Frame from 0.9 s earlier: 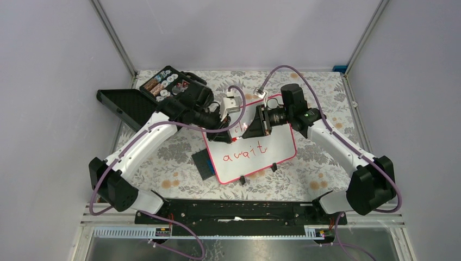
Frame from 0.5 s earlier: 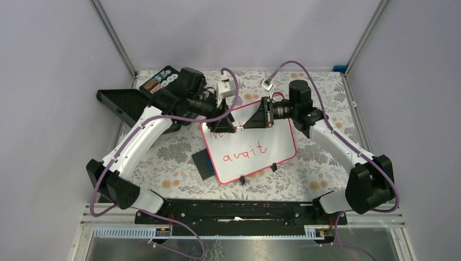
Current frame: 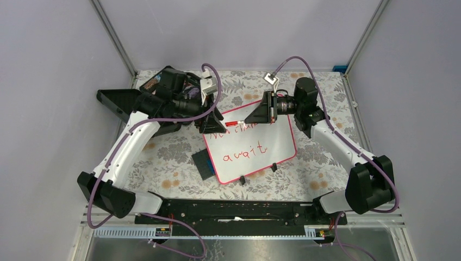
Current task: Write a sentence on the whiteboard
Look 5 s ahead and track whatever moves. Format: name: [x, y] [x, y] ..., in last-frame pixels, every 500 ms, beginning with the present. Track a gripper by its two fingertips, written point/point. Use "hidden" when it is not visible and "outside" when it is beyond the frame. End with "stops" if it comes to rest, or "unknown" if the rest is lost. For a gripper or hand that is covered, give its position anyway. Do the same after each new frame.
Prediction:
red-capped whiteboard marker: [246, 122] [247, 126] [246, 128] [246, 129] [244, 132] [248, 130] [252, 131] [250, 134] [244, 134] [245, 135] [275, 121]
robot's left gripper: [224, 119]/[226, 130] [230, 127]/[231, 136] [232, 135]/[232, 137] [234, 137]/[234, 138] [232, 141]/[233, 143] [238, 137]/[238, 138] [240, 140]/[240, 141] [243, 144]/[243, 145] [244, 148]/[244, 149] [243, 143]/[243, 148] [226, 108]/[230, 116]
robot's right gripper: [245, 121]/[245, 120] [243, 125]/[242, 125] [242, 127]/[242, 127] [242, 129]/[242, 128] [239, 133]/[239, 133] [249, 120]/[250, 117] [267, 123]/[274, 105] [257, 152]/[256, 131] [257, 145]/[255, 134] [261, 139]/[261, 138] [278, 125]/[278, 124]

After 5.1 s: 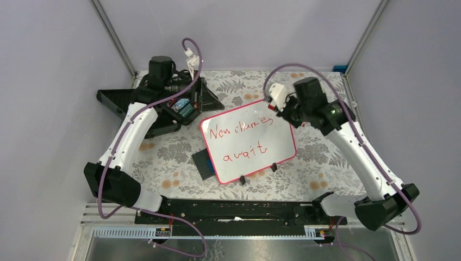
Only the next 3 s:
red-capped whiteboard marker: [286, 115] [315, 119] [320, 144] [315, 153] [308, 159] stops
robot's left gripper: [218, 98]/[224, 106] [195, 90]/[208, 95] [195, 96]/[208, 100] [195, 98]/[208, 103] [194, 98]/[208, 102] [193, 98]/[207, 101] [154, 82]/[171, 81]
robot's right gripper: [285, 117]/[286, 116] [320, 119]/[321, 119] [316, 149]/[317, 149] [315, 156]/[317, 156] [313, 159]/[318, 159] [308, 143]/[322, 142] [321, 93]/[338, 91]

